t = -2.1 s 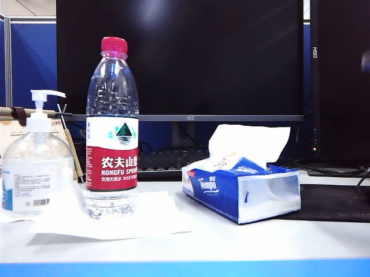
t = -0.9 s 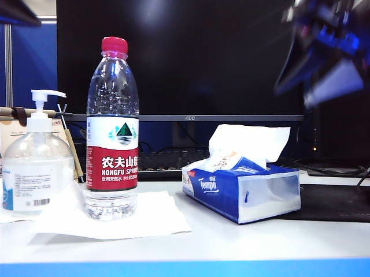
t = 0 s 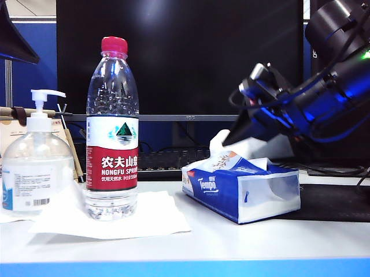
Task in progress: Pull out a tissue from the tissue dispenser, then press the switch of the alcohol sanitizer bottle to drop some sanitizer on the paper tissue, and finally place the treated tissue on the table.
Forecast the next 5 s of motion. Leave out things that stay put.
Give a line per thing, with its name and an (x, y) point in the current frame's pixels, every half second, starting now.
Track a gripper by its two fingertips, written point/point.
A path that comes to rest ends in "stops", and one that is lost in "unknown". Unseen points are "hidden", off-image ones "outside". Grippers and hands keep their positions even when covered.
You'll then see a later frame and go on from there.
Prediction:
white paper tissue: (242, 151) (246, 148) (246, 148) (246, 148) (243, 145) (239, 150) (240, 117) (228, 0) hidden (64, 2) (60, 28)
left gripper: (37, 62)/(39, 59) (34, 63)/(36, 60) (33, 65)/(35, 62) (32, 67)/(34, 64) (33, 70)/(35, 66) (32, 72)/(35, 68) (32, 72)/(34, 68) (33, 69)/(35, 65) (25, 67)/(28, 64) (20, 66)/(23, 62) (18, 67)/(21, 63)
right gripper: (223, 144)/(250, 157) (243, 113)/(267, 132) (248, 126)/(271, 149) (249, 138)/(271, 164) (222, 139)/(244, 161) (232, 156)/(235, 157) (231, 117)/(236, 118) outside outside outside outside

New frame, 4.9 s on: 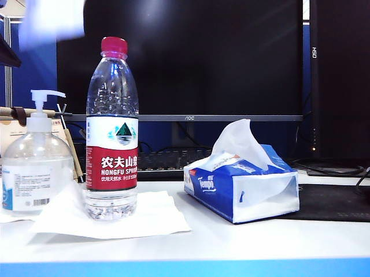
white paper tissue: (54, 13) (74, 68) (75, 75) (74, 75) (130, 71) (163, 110) (122, 107) (110, 118) (92, 117) (95, 135) (85, 124)
water bottle with red label: (112, 133) (114, 133) (113, 133) (112, 133) (131, 143) (122, 188) (120, 197) stops
left gripper: (18, 66)/(21, 63) (18, 67)/(20, 63) (11, 68)/(13, 64) (9, 69)/(11, 65) (9, 70)/(11, 66) (9, 71)/(11, 67) (22, 61)/(24, 57) (38, 51)/(40, 47) (37, 61)/(39, 57) (38, 65)/(40, 61) (38, 66)/(40, 62)
right gripper: outside (96, 37)/(99, 39) (95, 37)/(99, 39) (91, 34)/(94, 37) (145, 22)/(149, 24) (158, 73)/(161, 75) (116, 65)/(119, 68) (103, 76)/(105, 79) (87, 76)/(90, 79) (78, 102)/(82, 104) (70, 83)/(73, 86)

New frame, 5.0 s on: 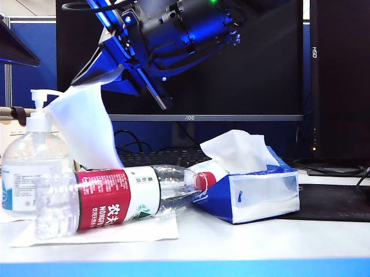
white paper tissue: (85, 124) (80, 113) (79, 113) (78, 112) (79, 116) (79, 116) (78, 112) (77, 112) (88, 113) (126, 105) (157, 31)
left gripper: (38, 66)/(40, 62) (42, 73)/(44, 69) (47, 85)/(48, 81) (51, 90)/(53, 87) (59, 89)/(62, 86) (61, 90)/(63, 87) (60, 94)/(63, 91) (60, 95)/(62, 92) (60, 67)/(62, 62) (54, 6)/(55, 2) outside
right gripper: (71, 84)/(73, 86) (67, 73)/(70, 76) (66, 73)/(69, 76) (64, 72)/(67, 74) (64, 75)/(67, 77) (64, 75)/(67, 77) (64, 75)/(67, 77) (65, 75)/(67, 78) (81, 75)/(84, 77) (123, 69)/(126, 71) outside

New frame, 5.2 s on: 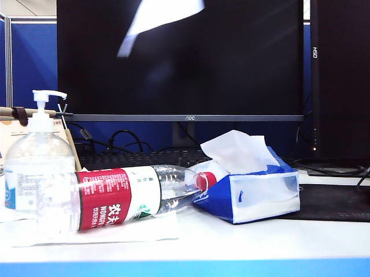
white paper tissue: (168, 5) (234, 17) (311, 62) (332, 134) (324, 166) (320, 178) (320, 176) (321, 172) (318, 178) stops
right gripper: outside outside outside (319, 96)/(323, 98) (311, 149)/(315, 150) (301, 170)/(323, 176) (290, 155)/(335, 168) (288, 82)/(323, 95) outside outside outside

